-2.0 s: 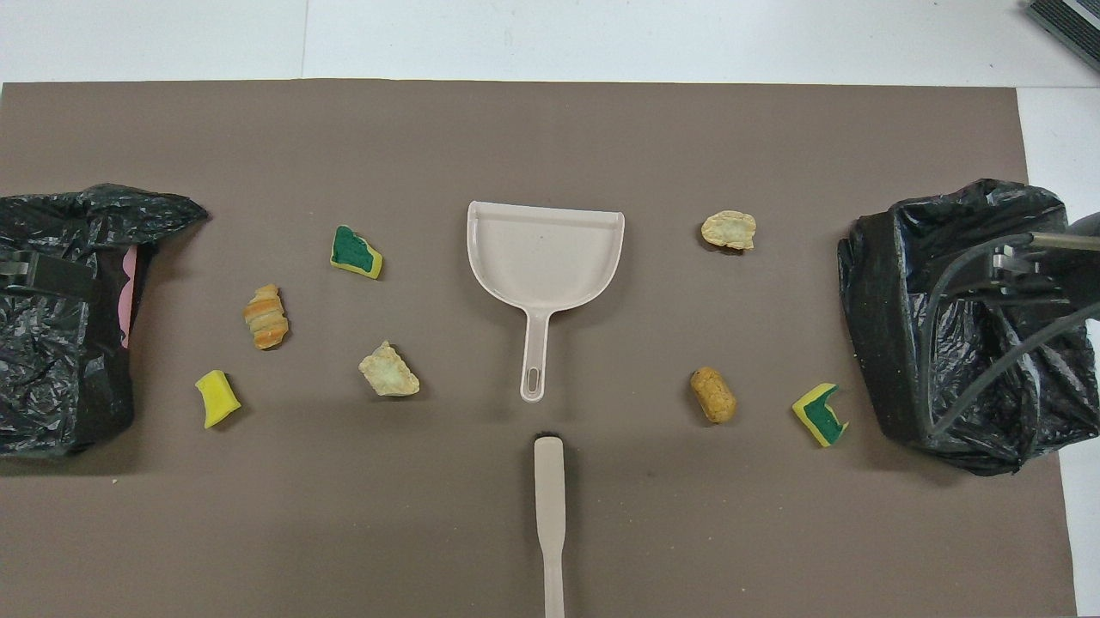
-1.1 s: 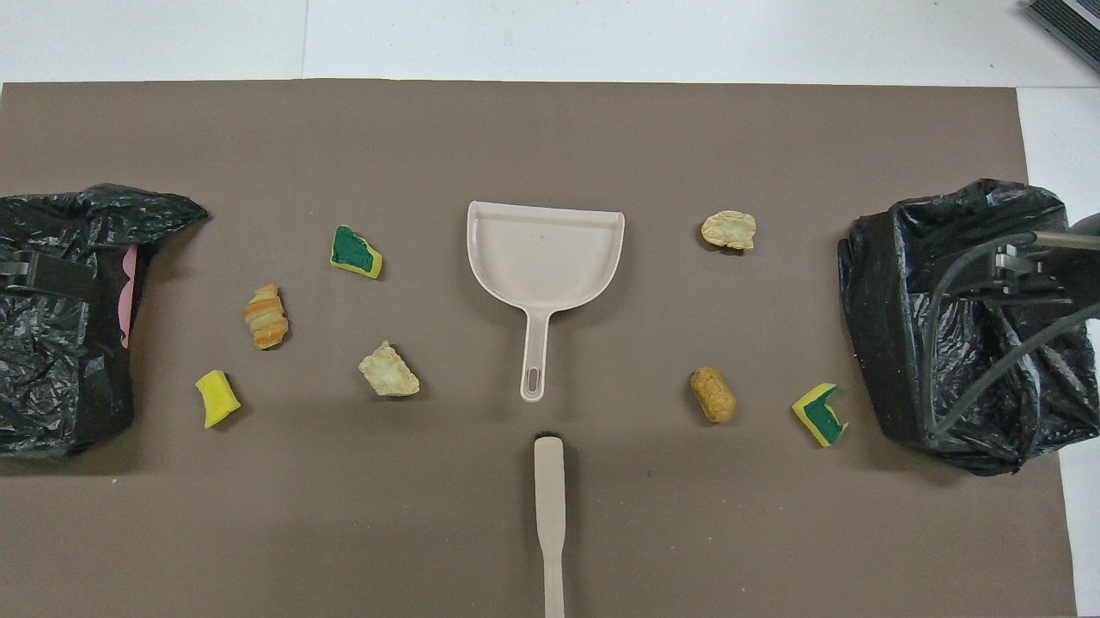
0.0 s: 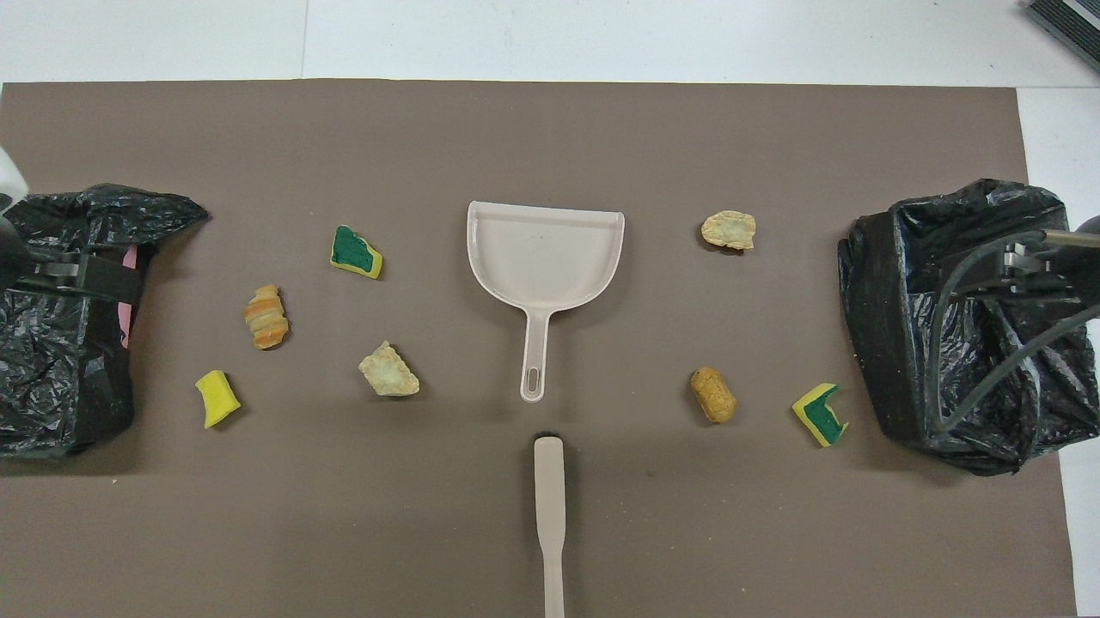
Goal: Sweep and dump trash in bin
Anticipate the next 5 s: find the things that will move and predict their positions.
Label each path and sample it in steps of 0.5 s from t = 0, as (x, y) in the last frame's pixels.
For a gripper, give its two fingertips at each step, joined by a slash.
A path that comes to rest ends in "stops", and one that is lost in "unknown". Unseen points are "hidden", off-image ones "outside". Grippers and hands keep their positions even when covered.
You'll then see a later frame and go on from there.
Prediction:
beige dustpan: (543, 278) (543, 278) (543, 278) (543, 278) (543, 278) (543, 278) (543, 278) (543, 278) (542, 277) (536, 260) (565, 202)
beige hand brush: (550, 532) (550, 532) (550, 532) (550, 532) (550, 532) (550, 532) (550, 532) (550, 532) (549, 532) (531, 530) (470, 481)
robot's left gripper: (134, 291)/(37, 283) (299, 336)/(206, 327) (448, 423)/(359, 410) (531, 493)/(450, 479) (575, 546)/(506, 533) (580, 583)/(514, 569) (581, 586)/(517, 575) (560, 577)/(542, 574) (558, 574)/(540, 572) (541, 580)/(522, 578) (487, 524)/(468, 524)
robot's right gripper: (1050, 307)/(947, 292) (1057, 310)/(953, 294) (998, 300)/(899, 286) (836, 282)/(748, 269) (681, 289)/(603, 278) (611, 311)/(538, 303) (570, 338)/(502, 336) (567, 357)/(506, 356) (546, 357)/(522, 357) (544, 343)/(522, 343) (630, 278)/(610, 288)

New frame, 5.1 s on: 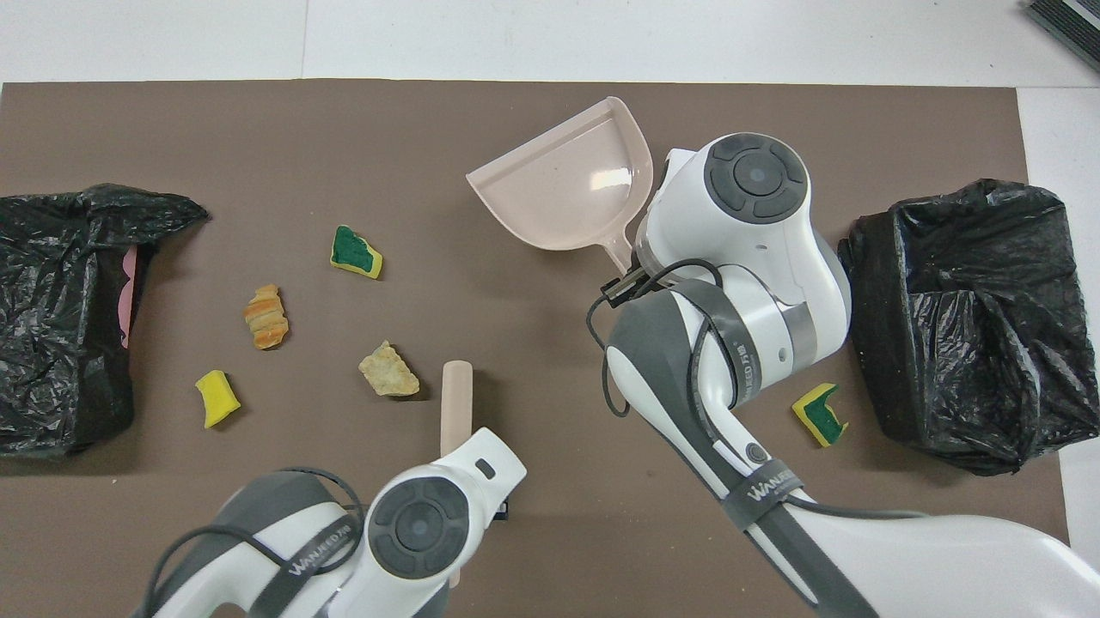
beige dustpan: (572, 187) (567, 242) (582, 290) (573, 338) (566, 352) (566, 352) (566, 352) (566, 352) (566, 352) (566, 349) (566, 343)
beige hand brush: (454, 469) (334, 406) (222, 412) (195, 427) (272, 403) (366, 399) (455, 405) (512, 380) (430, 337) (334, 297) (328, 297)
small yellow sponge piece: (217, 398) (217, 398) hidden (231, 393) (299, 371) (393, 365) (487, 367) (560, 357) (547, 352) (546, 349) (545, 343)
green and yellow sponge piece: (356, 252) (356, 252) (356, 252) (356, 252) (356, 252) (366, 251) (368, 251) (368, 251) (368, 251) (368, 251) (387, 261)
striped croissant piece: (266, 316) (266, 316) (266, 316) (270, 315) (291, 310) (392, 303) (456, 301) (480, 290) (439, 275) (426, 278) (439, 287)
pale bread chunk with striped crust: (388, 371) (388, 371) (388, 371) (388, 371) (390, 371) (434, 381) (513, 400) (546, 399) (540, 405) (537, 402) (531, 394)
robot's left gripper: (465, 502)/(447, 502) (347, 429)/(326, 432) (230, 437)/(209, 444) (208, 464)/(187, 472) (286, 431)/(267, 435) (381, 424)/(363, 426) (473, 436)/(456, 439) (539, 408)/(521, 411) (452, 368)/(434, 372) (332, 324)/(313, 326) (328, 327)/(310, 326)
robot's right gripper: (649, 274)/(629, 286) (670, 281)/(661, 302) (695, 273)/(696, 296) (661, 297)/(667, 319) (658, 310)/(663, 332) stops

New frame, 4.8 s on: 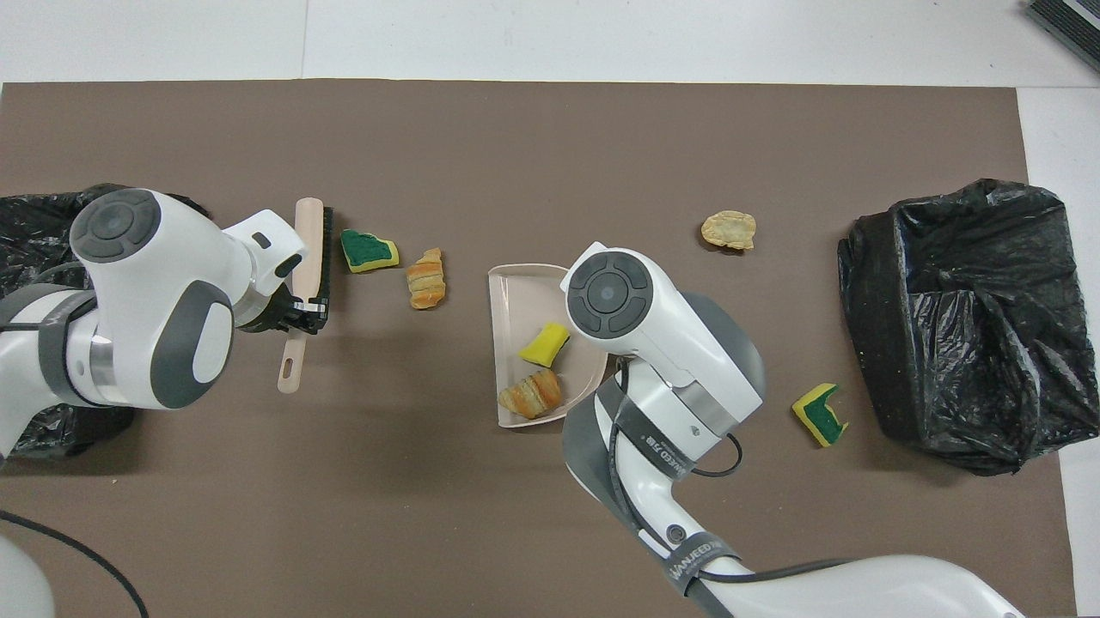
beige dustpan: (566, 343) (567, 342) (567, 342) (567, 333) (586, 309) (721, 266) (902, 261) (1020, 301) (1073, 319) (1062, 339) (1053, 345)
beige hand brush: (302, 290) (383, 312) (471, 369) (422, 350) (372, 332) (396, 355) (470, 428) (508, 481) stops
small yellow sponge piece: (545, 343) (547, 342) (568, 356) (568, 347) (585, 326) (724, 288) (900, 290) (1022, 325) (1076, 341) (1068, 356) (1056, 375)
green and yellow sponge piece: (368, 251) (428, 282) (519, 313) (519, 313) (537, 292) (678, 244) (864, 239) (985, 284) (1025, 309) (977, 347) (954, 359)
striped croissant piece: (426, 278) (466, 305) (546, 325) (546, 321) (564, 299) (705, 256) (889, 252) (1012, 291) (1061, 311) (1028, 331) (1000, 327)
pale bread chunk with striped crust: (531, 395) (531, 391) (530, 391) (528, 383) (545, 361) (679, 326) (852, 324) (976, 364) (1030, 380) (1018, 395) (993, 404)
robot's left gripper: (311, 323)/(293, 323) (385, 345)/(369, 341) (476, 405)/(459, 400) (433, 382)/(415, 381) (383, 362)/(365, 363) (411, 383)/(394, 385) (485, 458)/(467, 460) (523, 512)/(506, 514) (524, 463)/(461, 476) (432, 353)/(366, 369) (298, 287)/(227, 297)
robot's right gripper: (660, 314)/(662, 336) (662, 316)/(663, 338) (662, 316)/(663, 338) (661, 311)/(662, 333) (680, 292)/(681, 314) (839, 251)/(840, 275) (1033, 258)/(1032, 283) outside outside stops

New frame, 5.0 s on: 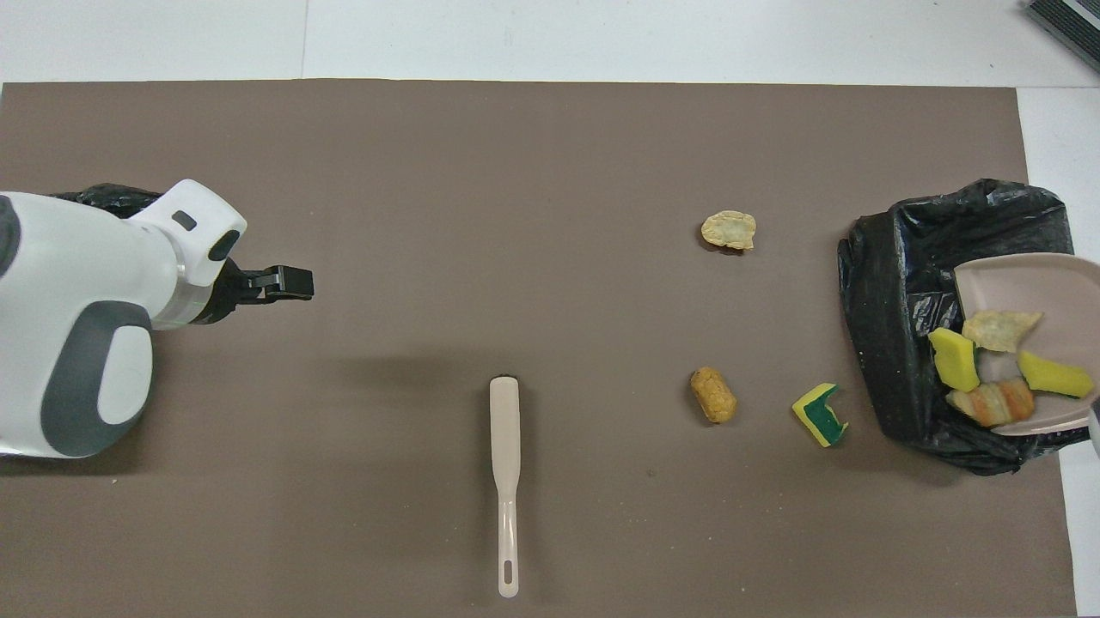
beige dustpan: (1052, 345) (1082, 348) (1096, 342) (1078, 316) (1002, 273) (861, 223) (692, 179) (582, 176) (532, 211) (509, 232) (509, 240)
small yellow sponge piece: (1055, 374) (1062, 389) (1017, 369) (1014, 367) hidden hidden (1014, 369) stops
striped croissant piece: (1000, 328) (975, 304) (973, 301) (973, 300) hidden (973, 300) hidden (973, 300) stops
robot's left gripper: (301, 287)/(230, 298) (209, 282)/(132, 283) (164, 276)/(75, 273) (164, 279)/(75, 276) (164, 280)/(75, 276) (166, 282)/(78, 279) (167, 285)/(79, 281) (168, 290)/(81, 286) (169, 296)/(82, 292) (177, 303)/(91, 299) (188, 305)/(104, 300)
robot's right gripper: outside outside outside outside outside (1040, 234)/(1029, 264) (797, 250)/(776, 269) (628, 265)/(604, 270) (543, 295)/(521, 296) (522, 306)/(500, 306) (526, 307)/(494, 308)

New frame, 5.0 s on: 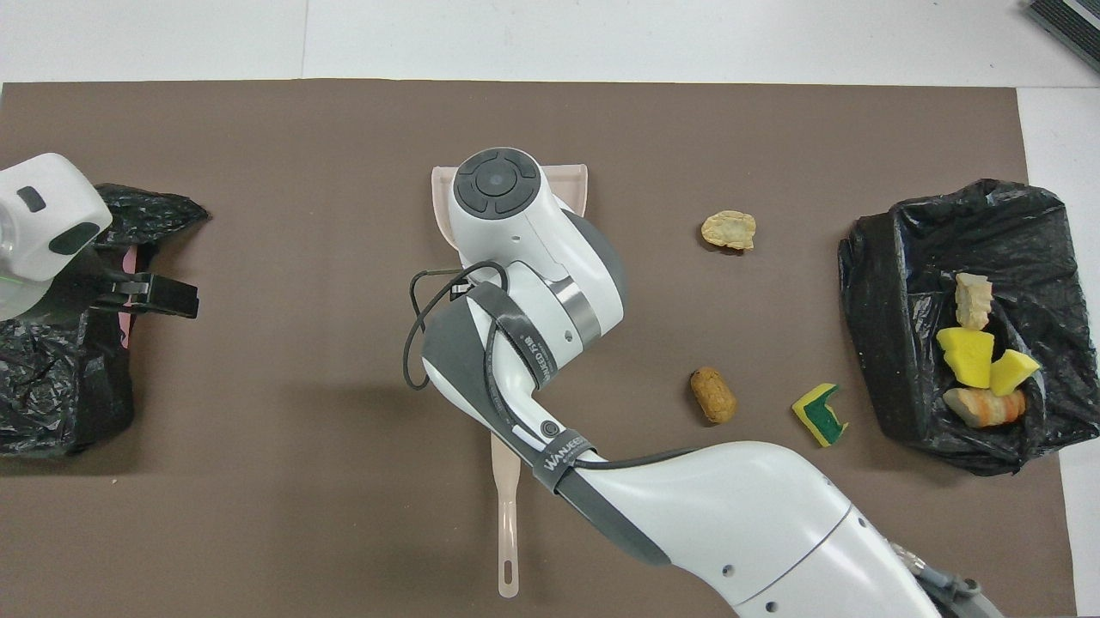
beige dustpan: (509, 240) (509, 240) (509, 240) (509, 240) (509, 240) (509, 240) (509, 239) (499, 235) (439, 210) (394, 187) (399, 183)
beige hand brush: (505, 482) (505, 482) (505, 482) (505, 482) (505, 482) (508, 482) (549, 487) (648, 490) (784, 470) (845, 474) (855, 487)
robot's left gripper: (188, 305)/(104, 300) (202, 293)/(119, 286) (281, 264)/(203, 257) (411, 271)/(340, 267) (505, 287)/(437, 286) (543, 304)/(478, 303) (540, 307)/(493, 307) (516, 303)/(495, 304) (437, 279)/(415, 277) (359, 257)/(338, 251) (343, 249)/(324, 238)
robot's right gripper: (525, 307)/(495, 308) (541, 305)/(482, 305) (557, 421)/(489, 425) (551, 527)/(489, 530) (537, 547)/(480, 549) (516, 551)/(498, 550) (532, 558)/(512, 556) (634, 567)/(614, 561) (775, 535)/(754, 526) (839, 548)/(818, 540) (870, 566)/(848, 560)

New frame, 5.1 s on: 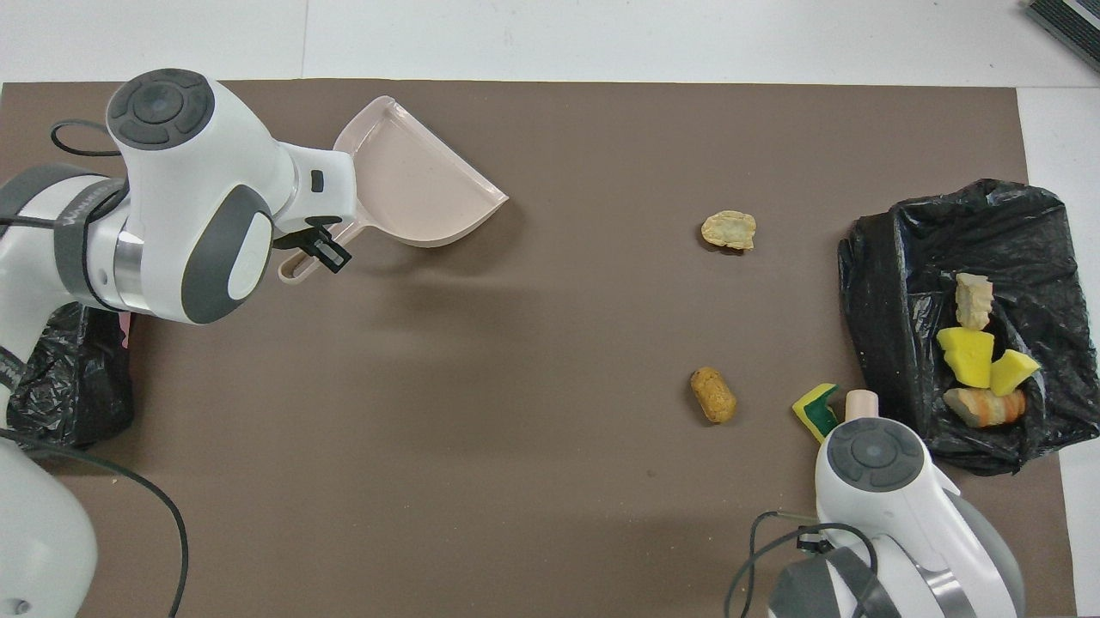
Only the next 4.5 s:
beige dustpan: (404, 184) (412, 241) (461, 317) (505, 346) (509, 344) (479, 317) (476, 307) (479, 307) (486, 304) (502, 318)
beige hand brush: (856, 491) (787, 476) (699, 440) (607, 420) (571, 423) (565, 403) (562, 388) (598, 352) (738, 270) (809, 228)
brown fried nugget: (712, 395) (712, 395) (661, 393) (525, 355) (486, 344) (455, 324) (452, 316) (454, 318) (459, 316) (471, 328)
notched green and yellow sponge piece: (820, 414) (763, 395) (673, 361) (580, 341) (528, 349) (522, 343) (492, 342) (492, 350) (500, 345) (516, 356)
robot's left gripper: (334, 253)/(316, 239) (307, 273)/(300, 252) (361, 326)/(360, 304) (407, 366)/(405, 344) (416, 365)/(415, 344) (382, 346)/(379, 325) (380, 341)/(375, 320) (381, 342)/(376, 321) (387, 345)/(381, 325) (409, 364)/(401, 344)
robot's right gripper: (869, 568)/(847, 564) (795, 550)/(775, 545) (709, 512)/(690, 510) (616, 482)/(597, 482) (588, 493)/(570, 497) (590, 477)/(570, 480) (590, 465)/(569, 469) (620, 430)/(600, 434) (761, 340)/(741, 342) (846, 283)/(827, 289)

